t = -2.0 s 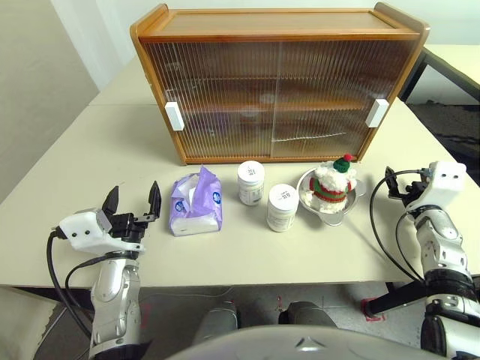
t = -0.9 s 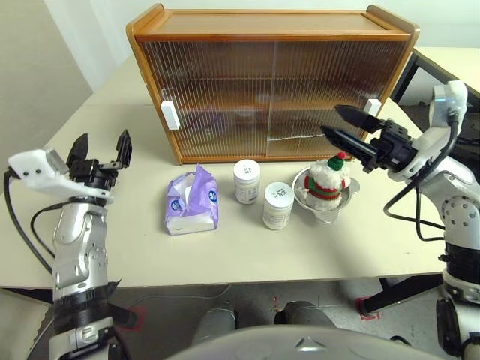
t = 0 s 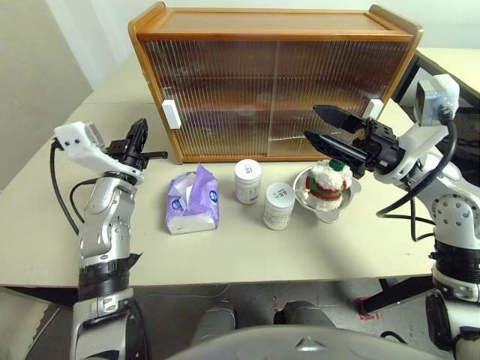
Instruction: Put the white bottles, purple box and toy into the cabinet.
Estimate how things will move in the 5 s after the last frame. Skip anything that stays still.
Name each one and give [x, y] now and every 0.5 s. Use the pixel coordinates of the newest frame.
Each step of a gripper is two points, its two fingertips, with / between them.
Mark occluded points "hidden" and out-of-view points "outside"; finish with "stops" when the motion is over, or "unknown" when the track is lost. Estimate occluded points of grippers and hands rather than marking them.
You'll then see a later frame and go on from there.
ribbed glass sliding door: [217, 96] [217, 97] [257, 96] [291, 96] [315, 96] [307, 96] [311, 95] [317, 95] [323, 95] stops
ribbed glass sliding door: [328, 96] [326, 96] [327, 96] [325, 96] [324, 96] [317, 94] [321, 94] [328, 95] [333, 95] stops
purple tissue pack: [193, 202] [191, 202] [193, 202] [192, 202] [192, 203] [188, 207] [190, 207] [192, 206] [194, 205] [197, 205] [191, 140]
left gripper: [141, 119]/[145, 118] [162, 115]/[165, 115] [201, 115]/[205, 117] [234, 114]/[238, 115] [256, 107]/[259, 110] [222, 85]/[225, 86] [200, 129]/[213, 133] [182, 172]/[205, 178] [167, 211]/[200, 218] [180, 212]/[186, 214] [167, 151]/[173, 153]
right gripper: [304, 132]/[313, 106] [301, 133]/[310, 106] [299, 133]/[308, 108] [298, 135]/[308, 109] [298, 135]/[309, 110] [296, 136]/[307, 110] [293, 137]/[301, 111] [290, 139]/[296, 113] [288, 139]/[293, 113] stops

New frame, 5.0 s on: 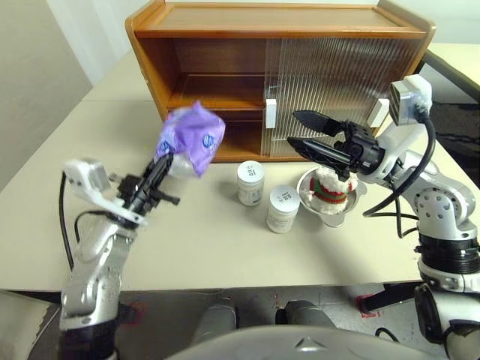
ribbed glass sliding door: [323, 95] [320, 94] [318, 93] [317, 92] [317, 92] [317, 92] [317, 92] [310, 92] [312, 91] [310, 89] [306, 88]
ribbed glass sliding door: [332, 95] [329, 94] [327, 93] [325, 92] [325, 92] [325, 92] [325, 92] [319, 91] [321, 91] [319, 89] [315, 88]
purple tissue pack: [191, 140] [189, 85] [209, 67] [211, 79] [210, 79] [209, 78] [211, 74] [204, 74] [207, 72] [203, 71] [200, 72]
white bottle: [251, 183] [249, 182] [248, 181] [247, 180] [247, 180] [247, 180] [247, 180] [242, 182] [244, 181] [241, 181] [239, 180]
white bottle: [283, 209] [282, 207] [281, 206] [281, 205] [281, 205] [281, 205] [281, 205] [275, 205] [277, 205] [275, 204] [273, 203]
left gripper: [167, 151]/[173, 153] [167, 98]/[173, 98] [187, 73]/[196, 73] [182, 80]/[206, 81] [194, 92]/[214, 95] [209, 106]/[216, 107] [211, 94]/[215, 95] [216, 102]/[229, 106] [208, 157]/[229, 176] [214, 178]/[232, 201] [227, 177]/[244, 200]

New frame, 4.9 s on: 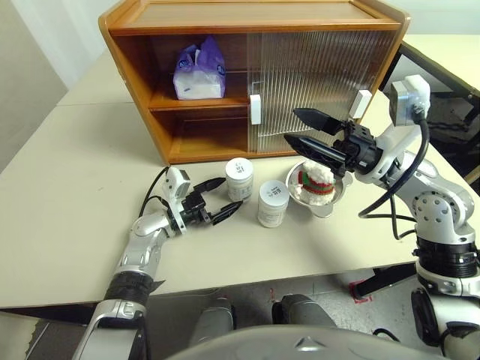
white bottle: [239, 180] [238, 180] [235, 176] [225, 150] [215, 137] [205, 129] [205, 128] [210, 129] [212, 129] stops
left gripper: [226, 178]/[243, 201] [231, 173]/[249, 195] [229, 169]/[246, 187] [216, 145]/[235, 158] [205, 136]/[226, 143] [195, 132]/[217, 133] [195, 130]/[218, 131] [194, 121]/[224, 121] [182, 126]/[211, 127] [189, 130]/[197, 130] [194, 131]/[197, 132]

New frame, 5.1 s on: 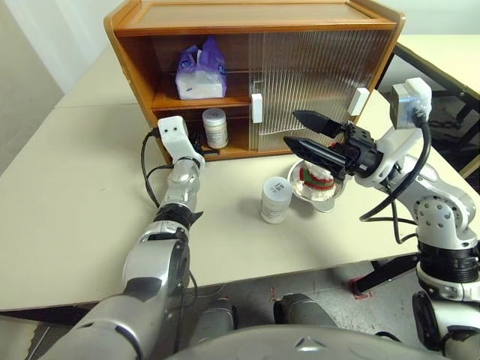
ribbed glass sliding door: [306, 87] [300, 87] [295, 86] stops
ribbed glass sliding door: [313, 87] [309, 86] [304, 85] stops
purple tissue pack: [201, 72] [196, 72] [190, 74] stops
white bottle: [215, 128] [221, 127] [231, 125] stops
white bottle: [276, 200] [273, 200] [270, 200] [269, 200] [270, 200] [270, 200] [271, 199] [269, 199] [242, 176] [208, 145] [201, 139]
left gripper: [194, 131]/[198, 132] [206, 127]/[210, 128] [214, 127]/[220, 128] [205, 138]/[222, 140] [225, 156]/[239, 169] [245, 174]/[256, 198] [260, 186]/[270, 216] [265, 189]/[275, 214] [236, 170]/[251, 187] [200, 143]/[221, 151] [192, 138]/[214, 143]

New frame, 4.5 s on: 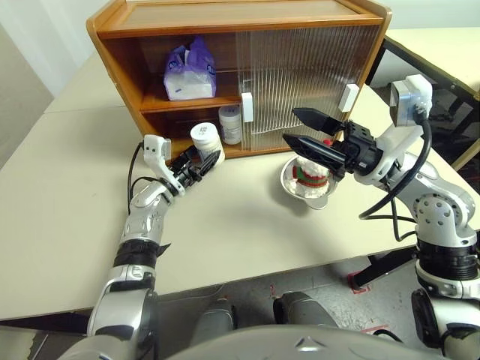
ribbed glass sliding door: [295, 85] [295, 85] [295, 85] [296, 85] [302, 85] [307, 85] [308, 85] [303, 85] [264, 87] [225, 88] [203, 89]
ribbed glass sliding door: [305, 84] [304, 84] [303, 85] [303, 85] [310, 85] [316, 85] [316, 85] [311, 85] [308, 83] [310, 83] [315, 83]
purple tissue pack: [190, 72] [191, 73] [192, 73] [194, 73] [198, 72] [203, 70] [203, 70] [200, 72] [195, 72] [195, 71] [200, 70]
white bottle: [230, 124] [231, 124] [231, 124] [233, 124] [237, 124] [241, 123] [242, 123] hidden hidden [235, 123] [239, 122]
white bottle: [208, 145] [201, 139] [194, 133] [192, 129] [201, 128] [210, 127] [212, 127] [209, 129] [205, 129] [206, 129] [210, 128]
left gripper: [200, 143]/[221, 151] [192, 138]/[214, 143] [185, 133]/[207, 136] [183, 129]/[209, 131] [207, 127]/[231, 132] [231, 125]/[254, 132] [264, 117]/[275, 122] [262, 101]/[265, 101] [228, 103]/[231, 103] [189, 112]/[193, 112] [164, 115]/[168, 115]

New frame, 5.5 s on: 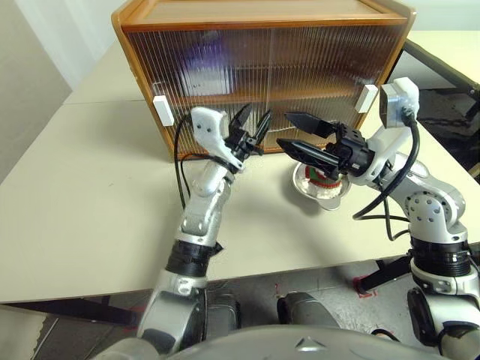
ribbed glass sliding door: [209, 88] [203, 89] [201, 89] [199, 90] [197, 90] [201, 88] [201, 88] [209, 87] [203, 88] [199, 90] [198, 90]
ribbed glass sliding door: [320, 84] [315, 83] [312, 83] [311, 83] [293, 84] [240, 86] [221, 88] [229, 86] [221, 88] [217, 90] [215, 90]
purple tissue pack: [206, 68] [200, 70] [197, 70] [195, 70] [193, 70] [198, 69] [198, 69] [206, 67] [200, 70] [196, 72] [195, 72]
white bottle: [243, 122] [239, 122] [237, 122] [235, 123] [233, 123] [236, 122] [236, 122] [243, 121] [238, 123] stops
white bottle: [215, 127] [210, 128] [207, 128] [205, 128] [204, 128] [208, 128] [208, 128] [215, 126] [209, 128] [207, 129] [205, 129]
left gripper: [251, 103]/[271, 110] [213, 103]/[232, 120] [215, 115]/[230, 136] [216, 109]/[232, 133] [217, 106]/[234, 133] [218, 110]/[236, 137] [216, 112]/[235, 139] [217, 113]/[237, 140] [229, 112]/[246, 138] stops
right gripper: [276, 139]/[284, 114] [296, 128]/[317, 112] [348, 111]/[364, 107] [368, 97]/[371, 95] [347, 100]/[349, 97] [295, 105]/[297, 103] [272, 110]/[275, 108] [270, 107]/[272, 105] [306, 130]/[320, 123] [316, 157]/[334, 148] [315, 172]/[335, 161]

